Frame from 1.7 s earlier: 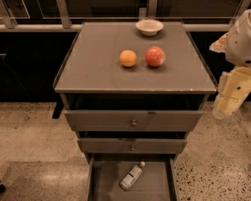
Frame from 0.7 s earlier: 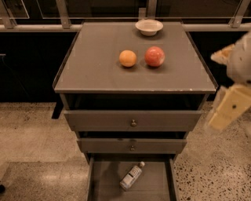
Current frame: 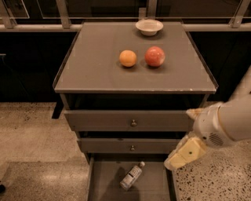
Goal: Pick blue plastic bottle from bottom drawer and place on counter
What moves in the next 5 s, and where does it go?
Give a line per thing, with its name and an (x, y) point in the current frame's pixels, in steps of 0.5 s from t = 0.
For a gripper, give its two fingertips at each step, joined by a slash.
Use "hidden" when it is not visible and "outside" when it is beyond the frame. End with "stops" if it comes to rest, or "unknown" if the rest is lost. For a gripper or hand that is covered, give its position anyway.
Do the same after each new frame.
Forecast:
robot gripper: (167, 166)/(187, 112) (164, 168)/(190, 114) (157, 185)/(186, 135) (149, 199)/(178, 157) (144, 199)/(171, 161) (146, 193)/(173, 159) (145, 182)/(167, 154) (145, 182)/(164, 156) (145, 187)/(161, 160) (146, 190)/(158, 164) (145, 190)/(158, 165)

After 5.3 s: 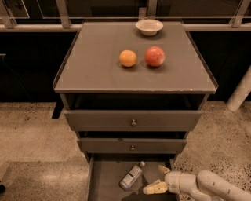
clear plastic bottle with blue label: (131, 177) (131, 177) (131, 177) (131, 177) (131, 177) (130, 176) (128, 175) (126, 176) (125, 177) stops
robot gripper: (144, 191)/(158, 166) (141, 191)/(155, 169) (140, 189)/(153, 171) (139, 188)/(152, 170) (133, 188)/(145, 171) (127, 187)/(139, 170) (122, 186)/(133, 168) (120, 187)/(130, 169) (118, 187)/(128, 170) (115, 186)/(127, 169) (113, 186)/(127, 168)

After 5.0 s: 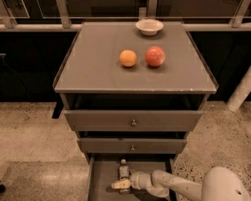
clear plastic bottle with blue label: (124, 178) (124, 178) (124, 178) (124, 178) (124, 178) (124, 177) (125, 176) (125, 175) (128, 174) (133, 172) (138, 170)
robot gripper: (113, 186)/(127, 168) (111, 187)/(128, 170) (110, 187)/(130, 170) (111, 188)/(133, 172) (111, 188)/(135, 173) (112, 188)/(135, 172) (114, 185)/(135, 172) (117, 182)/(132, 173) (122, 181)/(135, 172) (128, 180)/(140, 171) (135, 179)/(145, 170)

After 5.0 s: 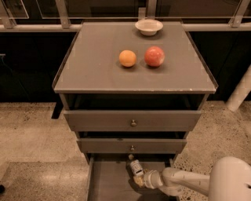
clear plastic bottle with blue label: (138, 170) (147, 168) (148, 170) (147, 171) (146, 171) (142, 164) (135, 157) (134, 165) (135, 168) (134, 169) (135, 170)
robot gripper: (135, 179)/(145, 170) (145, 177)/(154, 167) (147, 179)/(155, 168) (147, 180)/(154, 168) (145, 180)/(153, 168) (141, 175)/(149, 162) (134, 169)/(144, 155) (133, 178)/(144, 164) (134, 180)/(145, 166) (134, 181)/(144, 165) (138, 185)/(146, 164)

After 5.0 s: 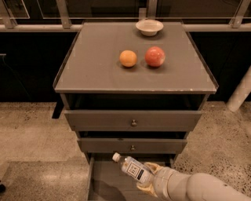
clear plastic bottle with blue label: (135, 170) (140, 156) (141, 150) (140, 149) (148, 138) (160, 120) (171, 102) (170, 93) (169, 85) (170, 76) (175, 65)
robot gripper: (138, 185)/(146, 164) (144, 173)/(150, 149) (145, 168)/(152, 143) (145, 166)/(151, 141) (154, 154)/(158, 128) (166, 135)/(169, 110) (176, 115)/(179, 93) (176, 107)/(178, 84) (176, 98)/(177, 75) (178, 89)/(178, 66) (184, 77)/(183, 55)

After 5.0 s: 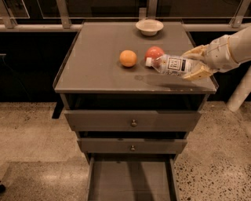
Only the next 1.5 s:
clear plastic bottle with blue label: (175, 65) (177, 64) (178, 61) (178, 63)
red apple: (155, 57) (156, 56) (159, 54) (160, 54)

